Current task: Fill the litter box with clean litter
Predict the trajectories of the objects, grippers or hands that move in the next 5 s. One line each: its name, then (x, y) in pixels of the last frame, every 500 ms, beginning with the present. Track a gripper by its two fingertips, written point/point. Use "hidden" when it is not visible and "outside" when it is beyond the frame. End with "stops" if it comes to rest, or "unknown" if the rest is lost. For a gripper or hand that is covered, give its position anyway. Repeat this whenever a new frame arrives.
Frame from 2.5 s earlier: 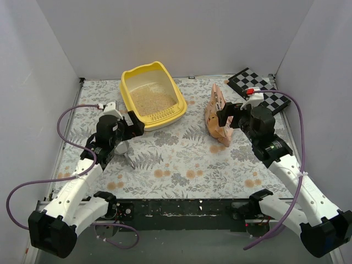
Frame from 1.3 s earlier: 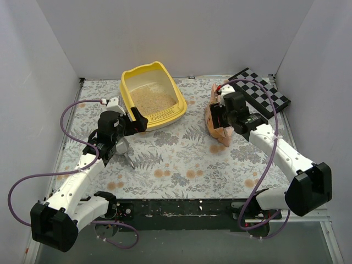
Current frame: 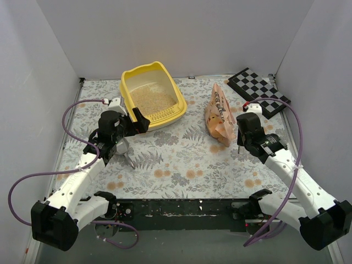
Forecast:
orange litter bag: (220, 116) (220, 116) (220, 116) (220, 117) (219, 121) (214, 128) (193, 157) (181, 152) (172, 152) (171, 152) (170, 150)
gold bag clip: (239, 142) (244, 163) (245, 161) (245, 161) (245, 161) (245, 161) (245, 161) (245, 161) (245, 161) (245, 161) hidden
robot's left gripper: (131, 124)/(149, 120) (132, 124)/(150, 121) (133, 124)/(150, 121) (134, 124)/(151, 122) (134, 125)/(152, 122) (134, 125)/(152, 122) (128, 121)/(146, 118) (129, 123)/(147, 119) (133, 128)/(151, 124) (138, 140)/(154, 132) (147, 145)/(161, 134)
robot's right gripper: (244, 137)/(244, 137) (247, 157)/(249, 158) (244, 124)/(257, 128) (219, 105)/(233, 103) (216, 112)/(220, 111) (210, 118)/(210, 118) (193, 150)/(193, 150) (176, 146)/(176, 146) (165, 145)/(166, 134) (181, 137)/(186, 125) (192, 149)/(197, 138)

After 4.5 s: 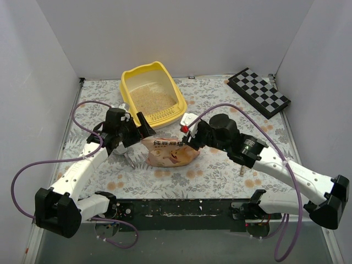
robot's left gripper: (139, 140)/(155, 132) (147, 144)/(161, 134) (150, 143)/(163, 132) (155, 143)/(162, 139) (160, 137)/(160, 136) (153, 142)/(153, 143) (152, 144)/(152, 145) (152, 144)/(153, 145) (153, 144)/(153, 145) (147, 122)/(154, 130) (157, 130)/(162, 141)
robot's right gripper: (182, 138)/(187, 126) (192, 150)/(198, 138) (194, 152)/(200, 141) (195, 152)/(200, 142) (197, 149)/(203, 140) (196, 131)/(201, 124) (193, 134)/(198, 120) (185, 145)/(185, 133) (177, 146)/(177, 146) (181, 147)/(181, 147) (180, 154)/(180, 154)

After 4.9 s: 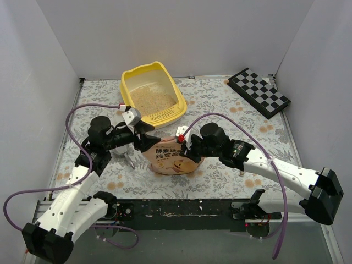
orange litter bag: (173, 156) (174, 156) (174, 157) (176, 158) (179, 161) (178, 161) (177, 162) (176, 162) (176, 162) (175, 158) (175, 154)
robot's left gripper: (155, 128)/(161, 138) (162, 138)/(166, 151) (170, 148)/(171, 151) (167, 143)/(168, 145) (164, 154)/(165, 156) (164, 157)/(164, 159) (165, 157)/(166, 158) (167, 156)/(167, 157) (169, 150)/(170, 152) (169, 141)/(169, 143) (159, 132)/(163, 140)
robot's right gripper: (180, 154)/(180, 154) (180, 153)/(180, 153) (180, 154)/(180, 154) (183, 151)/(187, 140) (195, 138)/(195, 138) (188, 148)/(188, 148) (189, 157)/(189, 157) (186, 164)/(186, 164) (181, 164)/(183, 148) (178, 156)/(184, 140) (195, 125)/(210, 108)

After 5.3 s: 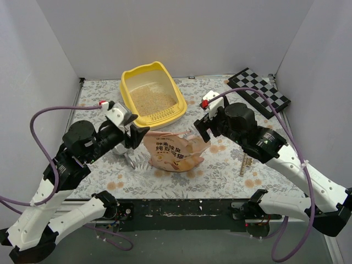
metal scoop: (122, 148) (122, 148) (122, 148) (122, 148) (122, 148) (117, 126) (111, 95) (114, 80) (127, 79) (133, 78) (133, 78)
robot's left gripper: (138, 115)/(150, 126) (108, 131)/(127, 126) (108, 146)/(123, 137) (108, 147)/(119, 140) (113, 151)/(116, 149) (109, 138)/(110, 137) (100, 96)/(100, 95) (114, 88)/(114, 86) (126, 86)/(127, 84) (133, 85)/(133, 84) (132, 85)/(132, 84)
robot's right gripper: (197, 126)/(213, 111) (195, 131)/(212, 118) (199, 133)/(216, 120) (200, 138)/(216, 125) (200, 139)/(216, 126) (199, 139)/(215, 125) (183, 117)/(198, 104) (168, 100)/(180, 92) (148, 98)/(159, 95) (146, 93)/(155, 91) (144, 94)/(153, 93)

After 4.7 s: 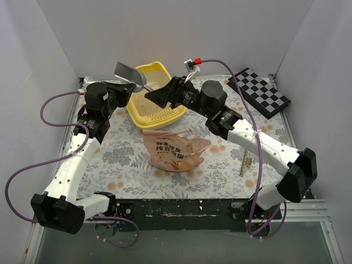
robot's right gripper: (146, 94)/(154, 92) (143, 94)/(152, 93) (143, 94)/(152, 93) (144, 97)/(153, 97) (145, 104)/(155, 103) (143, 99)/(152, 98) (141, 99)/(149, 97) (141, 98)/(150, 96) (142, 95)/(152, 93) (145, 94)/(150, 93) (147, 95)/(149, 94)

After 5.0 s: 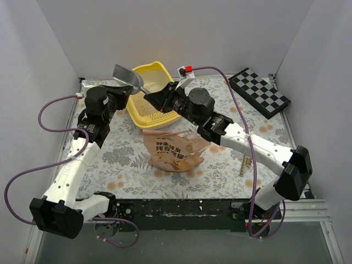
metal scoop: (132, 81) (152, 74) (189, 91) (212, 112) (215, 125) (213, 131) (211, 137) (215, 139) (214, 142) (205, 147) (198, 151)
robot's left gripper: (130, 87)/(130, 86) (131, 94)/(136, 87) (148, 108)/(158, 113) (166, 124)/(170, 137) (172, 137)/(176, 149) (168, 142)/(169, 143) (162, 136)/(170, 146) (168, 142)/(169, 143) (162, 143)/(163, 144) (162, 146)/(163, 147) (163, 147)/(164, 149)
robot's right gripper: (147, 95)/(149, 95) (167, 89)/(169, 88) (208, 96)/(211, 95) (231, 125)/(234, 124) (228, 135)/(231, 133) (227, 142)/(229, 140) (227, 142)/(230, 140) (232, 145)/(234, 143) (230, 148)/(233, 146) (219, 148)/(221, 146) (209, 156)/(211, 153)

